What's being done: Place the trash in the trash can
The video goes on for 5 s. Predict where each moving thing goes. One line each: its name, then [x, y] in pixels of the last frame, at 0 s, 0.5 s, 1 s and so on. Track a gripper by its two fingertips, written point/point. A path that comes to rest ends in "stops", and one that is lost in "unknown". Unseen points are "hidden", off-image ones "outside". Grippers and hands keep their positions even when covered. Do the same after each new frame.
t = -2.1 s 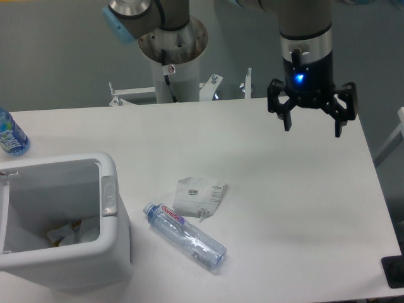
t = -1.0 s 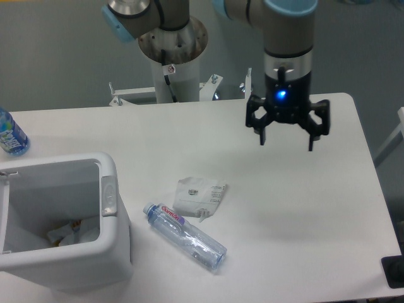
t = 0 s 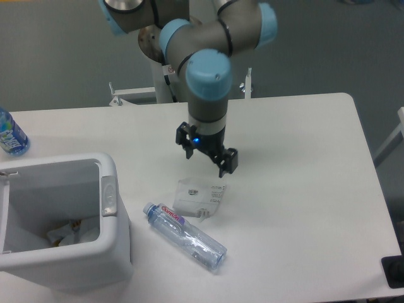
white plastic wrapper: [199, 198] [199, 198] [201, 198] [205, 199] [219, 200] [228, 201] [219, 203] [200, 205] [111, 196] [77, 204] [83, 227]
gripper: [220, 173]/[191, 156] [206, 195]/[182, 175] [203, 196]/[181, 177] [194, 189]/[194, 189] [217, 181]/[217, 181] [245, 184]/[245, 184] [255, 183]/[255, 183] [206, 180]/[206, 180] [121, 164]/[121, 164] [66, 166]/[40, 156] [111, 172]/[57, 154]

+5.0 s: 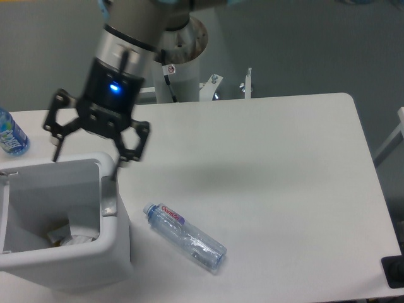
clear plastic bottle: [186, 237] [186, 237] [186, 237] [186, 237] [186, 237] [186, 237] [187, 234] [187, 228] [191, 225] [191, 225] [198, 225]
gripper: [111, 172]/[57, 154] [208, 195]/[162, 197] [246, 231]/[209, 245] [247, 246]/[214, 261] [244, 247]/[212, 263] [238, 250]/[207, 267] [233, 250]/[205, 265] [226, 251]/[204, 262] [226, 251]/[206, 261] [225, 251]/[207, 260] [228, 253]/[210, 261]

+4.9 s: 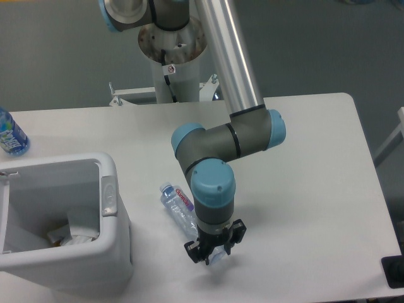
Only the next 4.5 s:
clear plastic bottle: [193, 224] [219, 229] [241, 218] [190, 211] [145, 215] [103, 223] [69, 229] stops
gripper: [226, 251]/[208, 260] [264, 256]/[243, 266] [304, 238]/[279, 246] [248, 233]/[219, 236] [155, 246]/[121, 245] [103, 250]/[67, 248] [104, 245]/[42, 238] [184, 225]/[122, 224] [282, 181]/[224, 190] [314, 140]/[263, 140]

